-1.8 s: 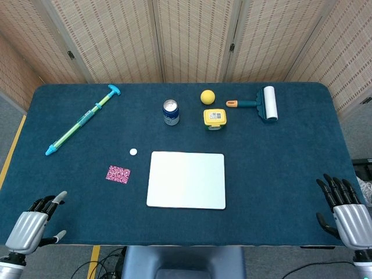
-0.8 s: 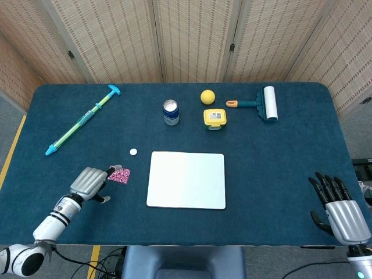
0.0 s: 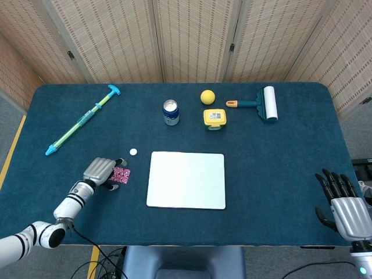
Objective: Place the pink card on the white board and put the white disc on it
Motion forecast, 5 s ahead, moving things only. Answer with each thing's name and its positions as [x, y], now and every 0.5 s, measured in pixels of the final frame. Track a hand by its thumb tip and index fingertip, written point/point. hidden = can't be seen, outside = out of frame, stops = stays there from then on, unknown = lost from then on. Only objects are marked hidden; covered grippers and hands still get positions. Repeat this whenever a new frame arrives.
pink patterned card: [118, 174] [118, 174] [118, 174] [119, 174] [119, 174] [122, 176] [141, 184] [167, 185] [189, 183] [192, 178] [192, 178]
left robot hand: [117, 187]/[126, 164] [116, 184]/[122, 165] [116, 184]/[120, 166] [117, 183]/[120, 166] [117, 183]/[120, 166] [120, 183]/[124, 169] [138, 190]/[143, 176] [161, 191]/[168, 177] [181, 188]/[191, 173] [177, 181]/[193, 157] [152, 168]/[159, 149]
right robot hand: [317, 208]/[316, 174] [316, 208]/[314, 174] [316, 208]/[316, 174] [316, 207]/[315, 173] [316, 206]/[315, 173] [315, 208]/[313, 174] [313, 212]/[310, 178] [316, 213]/[313, 178] [319, 212]/[316, 177] [318, 211]/[315, 176] [314, 215]/[309, 180]

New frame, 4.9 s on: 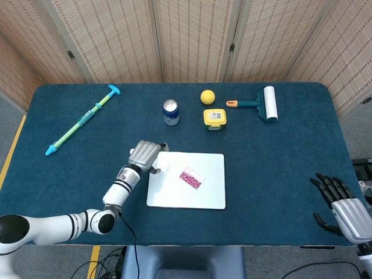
small white disc: [133, 152] [133, 152] [133, 152] [133, 152] [133, 152] [137, 153] [156, 163] [181, 174] [192, 177] [197, 177] [196, 176]
left robot hand: [159, 170]/[167, 150] [138, 163]/[141, 148] [136, 160]/[138, 149] [136, 159]/[138, 148] [134, 158]/[134, 148] [138, 158]/[138, 149] [157, 168]/[159, 159] [180, 180]/[184, 170] [189, 183]/[194, 173] [194, 182]/[200, 171] [191, 181]/[199, 165]
right robot hand: [315, 214]/[311, 180] [311, 215]/[306, 181] [311, 213]/[307, 178] [311, 212]/[308, 178] [312, 212]/[308, 177] [309, 212]/[305, 178] [306, 216]/[299, 182] [307, 219]/[299, 185] [310, 218]/[303, 184] [313, 216]/[307, 181] [313, 216]/[308, 181]

